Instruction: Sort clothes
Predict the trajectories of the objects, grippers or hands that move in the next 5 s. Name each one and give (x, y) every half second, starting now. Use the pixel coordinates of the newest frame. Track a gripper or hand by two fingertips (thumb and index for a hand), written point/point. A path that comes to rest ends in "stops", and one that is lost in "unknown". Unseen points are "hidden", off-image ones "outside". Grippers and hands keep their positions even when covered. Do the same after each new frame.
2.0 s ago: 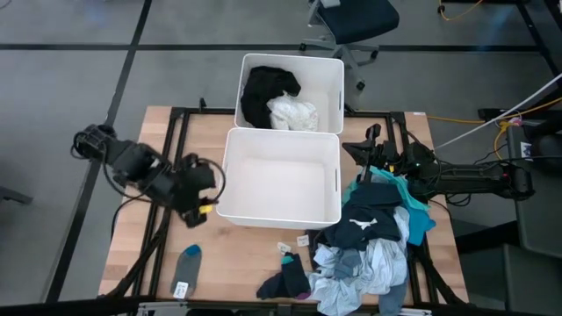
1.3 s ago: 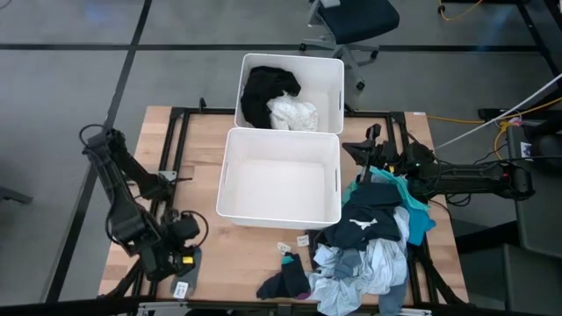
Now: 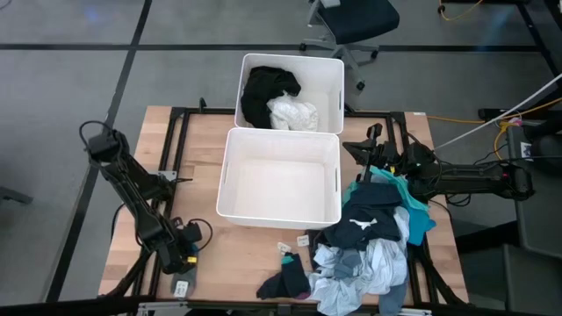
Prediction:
gray sock with blue toe: (185, 270) (183, 275) (192, 269) (224, 244) (247, 187) (255, 156) (253, 164) (252, 171) stops
robot's left gripper: (192, 247)/(193, 253) (190, 255)/(190, 255) (199, 256)/(199, 256) (223, 232)/(223, 233) (240, 168)/(240, 169) (248, 141)/(249, 142) (243, 127)/(247, 136) (241, 139)/(243, 149) (232, 141)/(234, 151) (219, 140)/(221, 150) (216, 138)/(219, 148)
robot's right gripper: (343, 144)/(343, 143) (343, 144)/(343, 143) (343, 144)/(343, 143) (343, 144)/(343, 143) (343, 142)/(344, 141) (343, 142)/(343, 141) (343, 142)/(344, 141) (341, 141)/(341, 140) (328, 135)/(329, 134) (324, 182)/(325, 181) (353, 213)/(354, 212)

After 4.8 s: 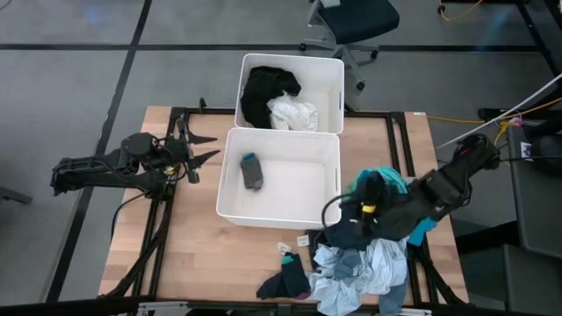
navy garment with white print: (365, 217) (365, 217) (365, 217) (365, 217) (365, 217) (361, 214) (355, 197) (339, 183) (316, 177) (294, 170) (283, 167)
robot's right gripper: (340, 208)/(340, 207) (360, 209)/(361, 208) (360, 213)/(369, 202) (360, 218)/(370, 204) (368, 211)/(369, 209) (363, 204)/(364, 204) (355, 189)/(355, 188) (350, 151)/(350, 150) (320, 141)/(320, 140) (296, 155)/(296, 154) (287, 162)/(287, 162)

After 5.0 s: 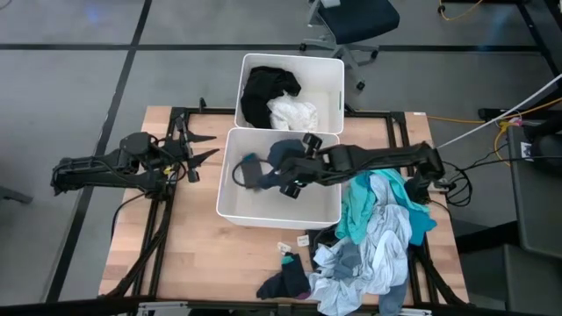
navy garment with white print: (283, 167) (278, 185) stops
dark sock with teal and purple patches: (295, 275) (295, 275) (295, 275) (295, 275) (295, 275) (295, 275) (295, 275) (295, 275) (293, 273) (290, 263) (287, 247)
robot's right gripper: (287, 162)/(287, 162) (281, 178)/(284, 170) (291, 191)/(296, 180) (310, 220)/(315, 208) (301, 244)/(304, 231) (292, 272)/(294, 259) (286, 273)/(288, 262) (289, 266)/(290, 254) (294, 258)/(294, 257) (291, 251)/(291, 250) (289, 240)/(289, 239)

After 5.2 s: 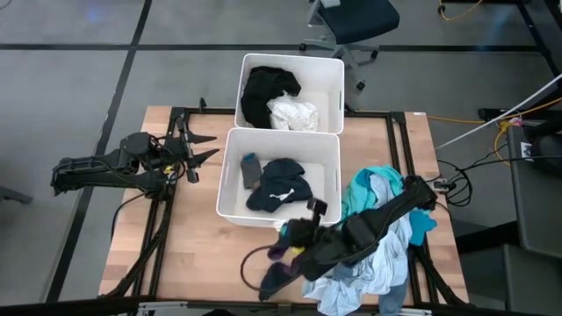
dark sock with teal and purple patches: (285, 241) (284, 184) (293, 173) (291, 177) stops
robot's right gripper: (288, 229)/(289, 228) (295, 175)/(296, 174) (296, 169)/(297, 168) (291, 177)/(293, 175) (287, 187)/(294, 176) (274, 216)/(280, 203) (275, 261)/(278, 245) (274, 271)/(275, 256) (273, 277)/(271, 263) (276, 277)/(273, 264) (275, 270)/(274, 267)

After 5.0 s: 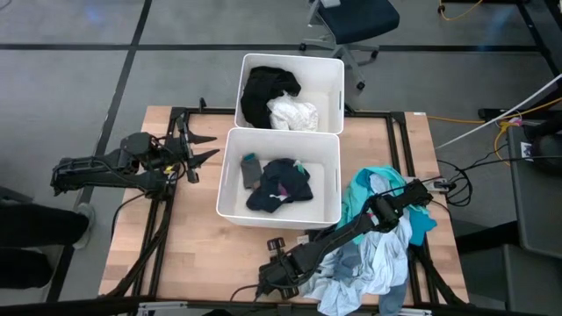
dark sock with purple toe: (274, 278) (268, 269) (263, 252) (272, 204) (293, 167) (296, 171) (294, 179) stops
human hand: outside outside (29, 147)/(41, 149) outside outside outside (33, 85)/(37, 80) (45, 88)/(50, 83) (57, 90)/(63, 86) (45, 81)/(50, 76) (20, 181)/(19, 184)
robot's right gripper: (275, 270)/(274, 267) (273, 265)/(273, 265) (271, 250)/(271, 249) (282, 206)/(282, 206) (303, 163)/(304, 162) (305, 161)/(305, 161) (297, 172)/(299, 169) (295, 191)/(303, 180) (319, 200)/(328, 189) (335, 229)/(345, 218) (342, 259)/(354, 251)

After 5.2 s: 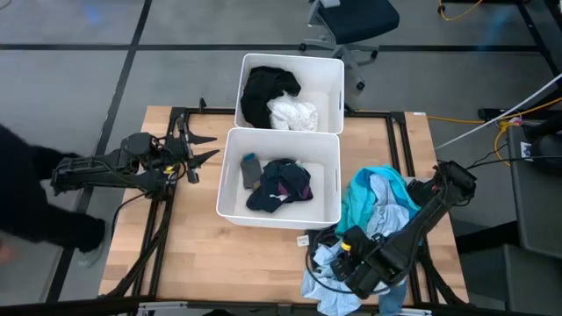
small blue-gray cloth: (348, 262) hidden hidden (338, 260) (322, 253) (309, 240) (295, 222) (286, 179) (288, 171) (294, 172) (294, 173)
robot's right gripper: (341, 259)/(352, 252) (342, 261)/(353, 254) (349, 261)/(350, 260) (340, 259)/(341, 259) (322, 250)/(323, 249) (315, 236)/(315, 235) (295, 218)/(295, 217) (287, 173)/(288, 172) (290, 164)/(291, 163) (298, 162)/(299, 161) (295, 166)/(298, 163)

